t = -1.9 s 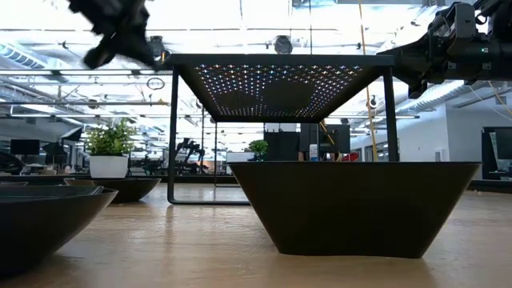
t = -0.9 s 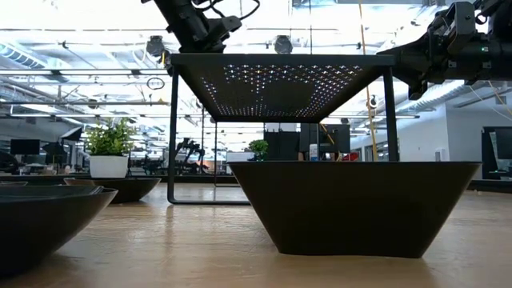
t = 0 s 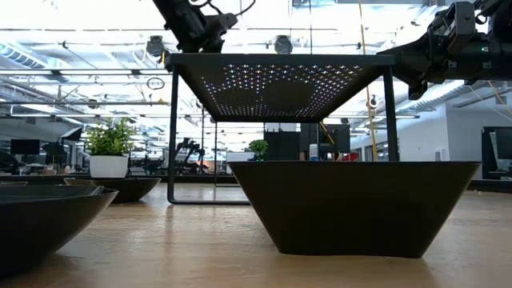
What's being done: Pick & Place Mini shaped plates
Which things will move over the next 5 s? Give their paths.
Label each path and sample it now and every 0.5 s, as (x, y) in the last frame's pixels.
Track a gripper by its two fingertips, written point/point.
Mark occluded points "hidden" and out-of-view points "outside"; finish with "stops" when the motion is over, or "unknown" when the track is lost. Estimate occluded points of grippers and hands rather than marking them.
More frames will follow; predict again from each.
robot's left gripper: (221, 86)/(226, 83) (219, 91)/(230, 84) (224, 97)/(233, 92) (231, 93)/(232, 92) (227, 93)/(228, 92) (222, 91)/(228, 85) (151, 108)/(161, 106) (115, 171)/(127, 171) (112, 185)/(125, 185) (119, 185)/(119, 185) (144, 118)/(145, 118)

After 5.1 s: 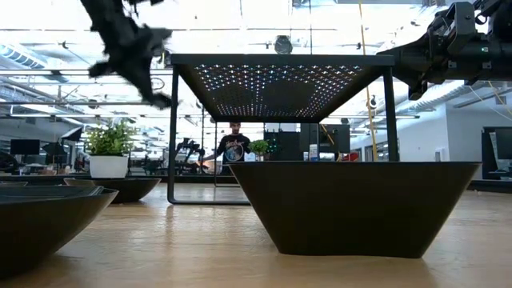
mini black plate: (162, 101) (214, 42) hidden hidden hidden hidden hidden hidden hidden hidden hidden
robot's left gripper: (154, 98)/(154, 97) (205, 44)/(205, 44) (223, 79)/(224, 79) (223, 80)/(224, 80) (213, 65)/(219, 59) (192, 76)/(202, 73) (209, 92)/(219, 89) (213, 88)/(223, 83) (204, 87)/(213, 81) (84, 77)/(88, 71) outside

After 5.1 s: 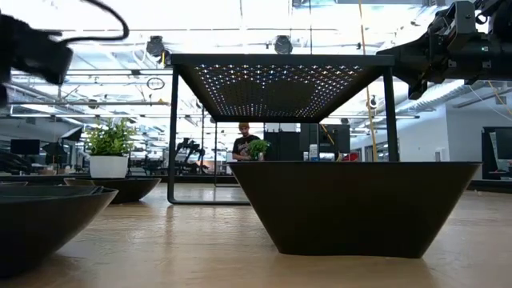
small black angular dish: hidden hidden hidden hidden hidden hidden hidden (6, 169) (112, 94) (218, 18) (242, 59)
robot's left gripper: outside outside outside outside outside outside outside outside (122, 51)/(123, 51) (211, 23)/(211, 22) (232, 63)/(232, 62)

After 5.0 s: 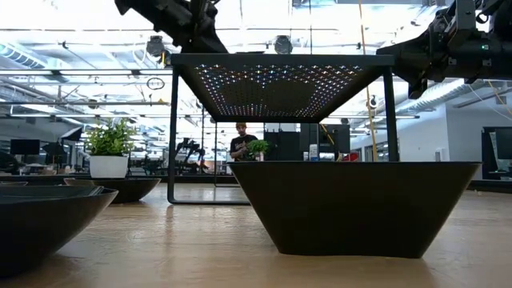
black square bowl: (354, 206) (354, 206) (354, 206) (354, 206) (354, 206) (354, 206) (354, 206) (354, 206) (354, 206) (354, 206) (378, 170)
robot's left gripper: (232, 63)/(232, 62) (230, 71)/(231, 69) (236, 83)/(238, 82) (229, 58)/(230, 56) outside (137, 39)/(141, 26) (112, 55)/(105, 33) (114, 54)/(109, 37) stops
robot's right gripper: (375, 57)/(374, 62) (375, 57)/(374, 62) (375, 57)/(373, 63) (375, 57)/(373, 62) (375, 57)/(373, 62) (375, 56)/(374, 61) outside outside (314, 82)/(313, 97) (327, 170)/(329, 167) (340, 179)/(339, 179)

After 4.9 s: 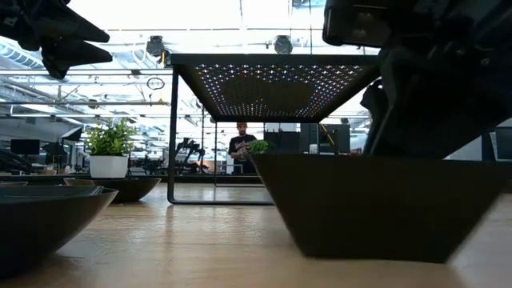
black square bowl: (381, 206) (366, 29) hidden hidden hidden hidden hidden hidden hidden hidden hidden
robot's right gripper: (341, 180)/(340, 179) (333, 63)/(333, 64) outside (302, 42)/(302, 42) (309, 76)/(309, 76) (300, 77)/(300, 77) (298, 76)/(301, 78) (302, 39)/(312, 51) outside/(356, 13) (398, 33)/(394, 38) (413, 44)/(408, 48)

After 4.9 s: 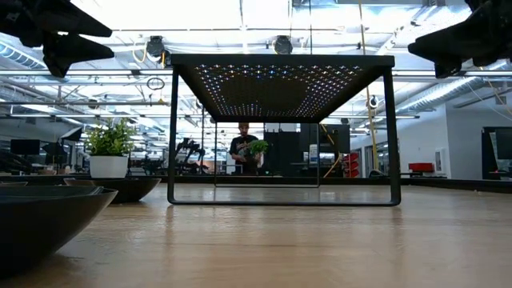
shallow black curved dish: (113, 190) (113, 190) (113, 190) (113, 190) (113, 190) (104, 184) (105, 153) (137, 43) (203, 18) (283, 49) (284, 53)
robot's left gripper: (116, 51)/(111, 30) (121, 54)/(117, 34) (121, 66)/(116, 43) (90, 140)/(93, 116) (79, 196)/(98, 177) (87, 201)/(102, 188) (93, 165)/(93, 164) (139, 41)/(139, 40) (225, 8)/(225, 7) (273, 58)/(273, 57) (269, 67)/(271, 65)
robot's right gripper: (412, 42)/(407, 46) (423, 47)/(416, 52) (405, 65)/(401, 68) (400, 64)/(397, 66) stops

